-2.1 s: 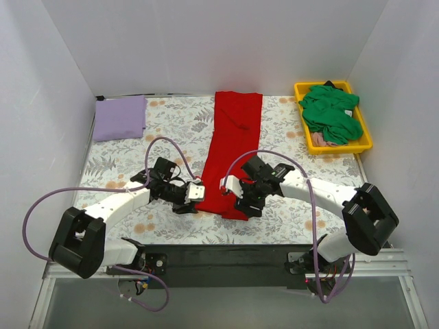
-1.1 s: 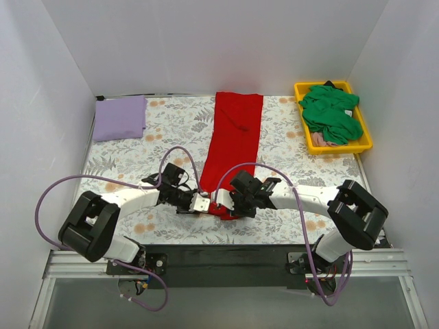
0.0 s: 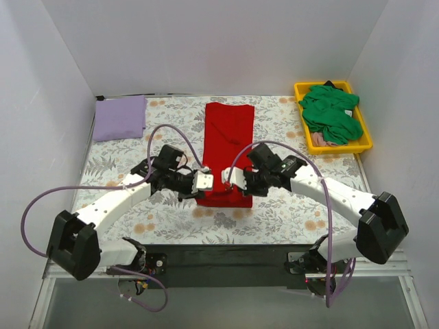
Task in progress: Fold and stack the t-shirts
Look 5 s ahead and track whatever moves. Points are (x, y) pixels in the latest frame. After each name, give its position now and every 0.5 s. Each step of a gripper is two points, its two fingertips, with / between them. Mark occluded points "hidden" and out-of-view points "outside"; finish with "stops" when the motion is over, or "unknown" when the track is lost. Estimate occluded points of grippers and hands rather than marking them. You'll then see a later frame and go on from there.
red t-shirt: (228, 155) (228, 148) (229, 145) (229, 144) (229, 143) (229, 143) (229, 143) (229, 143) (229, 143) (229, 143) (228, 135)
robot's left gripper: (205, 197)/(205, 198) (210, 162)/(210, 163) (210, 151)/(210, 152) (210, 147)/(210, 148) (211, 144)/(211, 145) (200, 130)/(203, 138) (210, 169)/(212, 180) (211, 176)/(212, 186) (212, 179)/(212, 183) (212, 179)/(213, 180) (213, 164)/(213, 166)
robot's right gripper: (248, 193)/(248, 193) (250, 159)/(250, 159) (249, 145)/(249, 145) (249, 146)/(249, 146) (250, 144)/(250, 144) (256, 139)/(258, 131) (250, 184)/(251, 175) (250, 186)/(251, 177) (250, 179)/(251, 171) (251, 179)/(251, 179) (252, 152)/(252, 152)

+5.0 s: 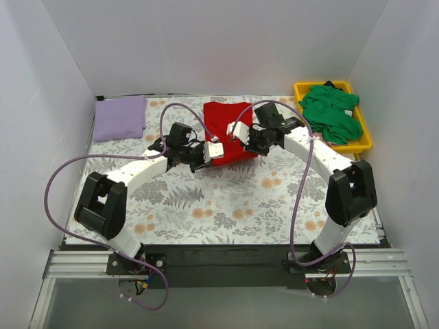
red t-shirt: (228, 134) (226, 170) (226, 191) (224, 188) (224, 197) (222, 191) (224, 180) stops
robot's left gripper: (213, 164)/(213, 166) (205, 191)/(204, 192) (203, 184)/(203, 185) (202, 171)/(203, 172) (202, 179)/(203, 180) (204, 167)/(205, 168) (203, 158)/(205, 160) (204, 160)/(211, 164) (212, 202)/(219, 196) (201, 198)/(207, 192) (165, 170)/(176, 163)
robot's right gripper: (251, 152)/(251, 152) (254, 188)/(254, 188) (250, 177)/(250, 177) (243, 167)/(243, 167) (245, 181)/(245, 181) (246, 171)/(246, 171) (244, 155)/(246, 151) (243, 163)/(248, 156) (233, 199)/(239, 197) (241, 196)/(248, 195) (229, 184)/(235, 174)

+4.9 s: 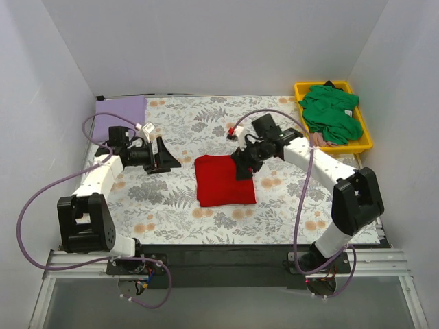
red t-shirt: (225, 180) (225, 180) (225, 180) (226, 180) (229, 177) (223, 173) (209, 164) (191, 145) (161, 117) (153, 113) (145, 109)
robot's left gripper: (171, 170)/(181, 165) (156, 179)/(169, 167) (157, 180)/(169, 168) (161, 187)/(173, 175) (187, 186)/(196, 171) (201, 182)/(208, 169) (201, 167)/(202, 166) (174, 133)/(176, 133) (149, 108)/(150, 108) (141, 104)/(142, 105) (136, 101)/(138, 102)
robot's right gripper: (236, 179)/(242, 169) (213, 206)/(216, 196) (202, 205)/(204, 197) (203, 199)/(203, 199) (206, 184)/(206, 184) (202, 185)/(202, 185) (195, 190)/(198, 179) (223, 169)/(234, 153) (225, 171)/(236, 155) stops

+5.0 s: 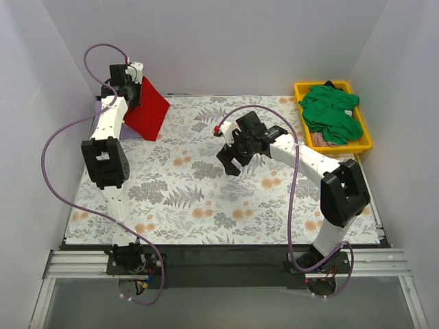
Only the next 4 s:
red t-shirt: (145, 110) (144, 102) (143, 98) (141, 101) (136, 104) (129, 106) (126, 113) stops
robot's left gripper: (136, 101)/(138, 101) (134, 91)/(135, 92) (133, 90)/(135, 90) (131, 93)/(133, 93) (125, 97)/(127, 97) (117, 99)/(118, 99) (106, 104)/(111, 105) (89, 95)/(110, 98) (143, 104)/(163, 107)
robot's right gripper: (227, 172)/(237, 156) (227, 173)/(237, 156) (227, 174)/(237, 157) (227, 174)/(237, 158) (227, 175)/(237, 159) (226, 176)/(237, 160) (227, 177)/(237, 161) (235, 171)/(246, 155) (274, 147)/(292, 133)

